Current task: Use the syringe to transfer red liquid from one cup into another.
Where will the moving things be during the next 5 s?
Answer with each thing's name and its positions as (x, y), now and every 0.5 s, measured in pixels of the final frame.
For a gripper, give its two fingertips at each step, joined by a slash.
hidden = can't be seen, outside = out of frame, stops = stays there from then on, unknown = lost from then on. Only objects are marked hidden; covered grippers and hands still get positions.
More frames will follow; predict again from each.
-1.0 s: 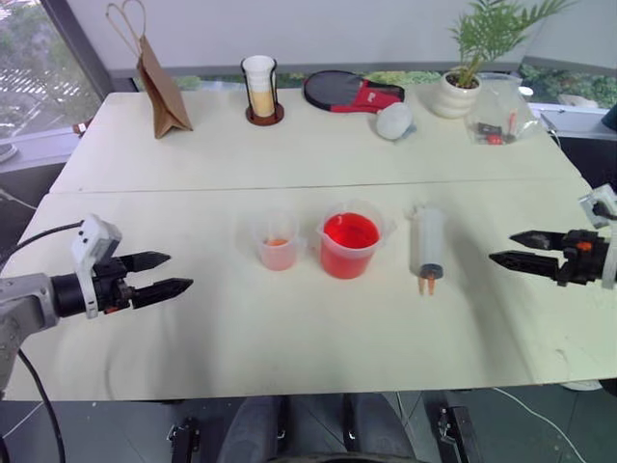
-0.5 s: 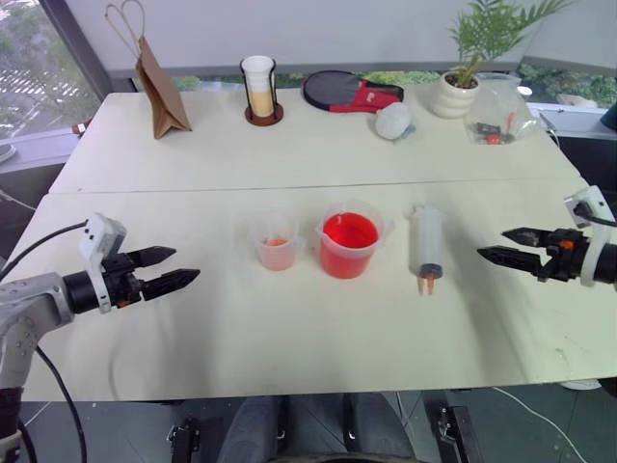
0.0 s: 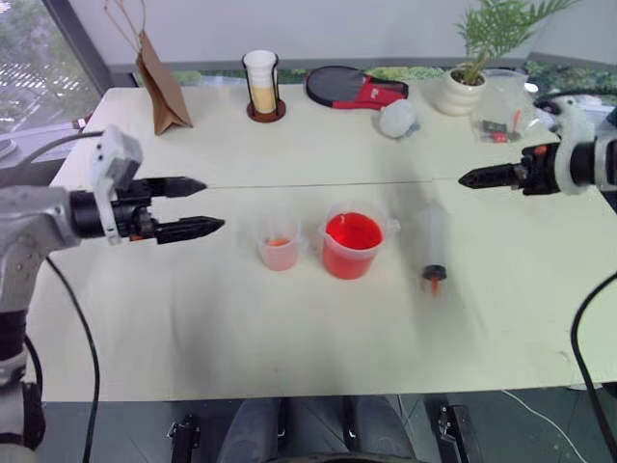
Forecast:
clear syringe with orange tip: (431, 242) (432, 235) (434, 227) (428, 168) (394, 162) (365, 162) (363, 166) stops
left gripper: (226, 222)/(207, 186) (237, 229)/(219, 191) (248, 235)/(231, 196) (254, 214)/(237, 174) (286, 165)/(270, 119) (325, 116)/(309, 64) (347, 115)/(337, 84) (368, 115)/(365, 104) (355, 119)/(349, 101) (337, 125)/(328, 95) (287, 154)/(281, 123)
right gripper: (458, 181)/(465, 178) (441, 193)/(448, 189) (424, 205)/(432, 199) (407, 153)/(418, 147) (374, 153)/(393, 143) (345, 158)/(370, 145) (343, 162)/(368, 149) (340, 166)/(366, 152) (339, 169)/(365, 155) (338, 173)/(363, 158) (338, 175)/(363, 159)

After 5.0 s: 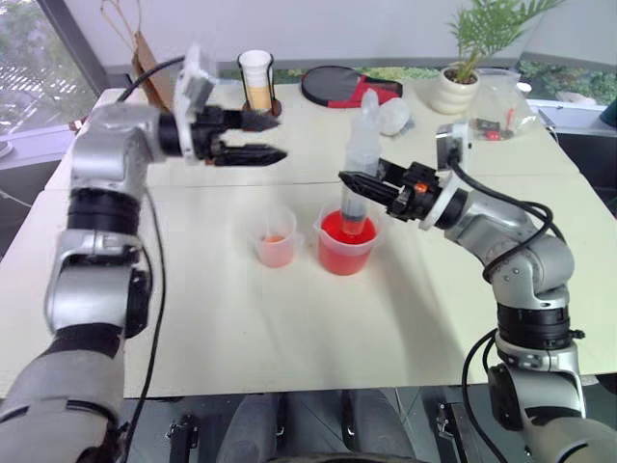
clear syringe with orange tip: (361, 168) (352, 124) (309, 101) (274, 141) (276, 150) (271, 156) (270, 165) (266, 166) (257, 157) (377, 55) (462, 160)
left gripper: (287, 154)/(281, 123) (240, 155)/(223, 132) (239, 132)/(220, 107) (256, 77)/(239, 43) (267, 73)/(261, 57) (264, 87)/(261, 77) (261, 104)/(258, 95) (252, 123)/(246, 108) (231, 151)/(216, 122) (240, 165)/(223, 128) (292, 239)/(285, 192)
right gripper: (338, 175)/(363, 159) (330, 116)/(361, 103) (287, 80)/(322, 68) (251, 141)/(279, 125) (252, 153)/(278, 135) (249, 159)/(274, 142) (246, 164)/(272, 146) (242, 161)/(268, 144) (232, 152)/(260, 135) (376, 9)/(400, 8) (446, 138)/(463, 132)

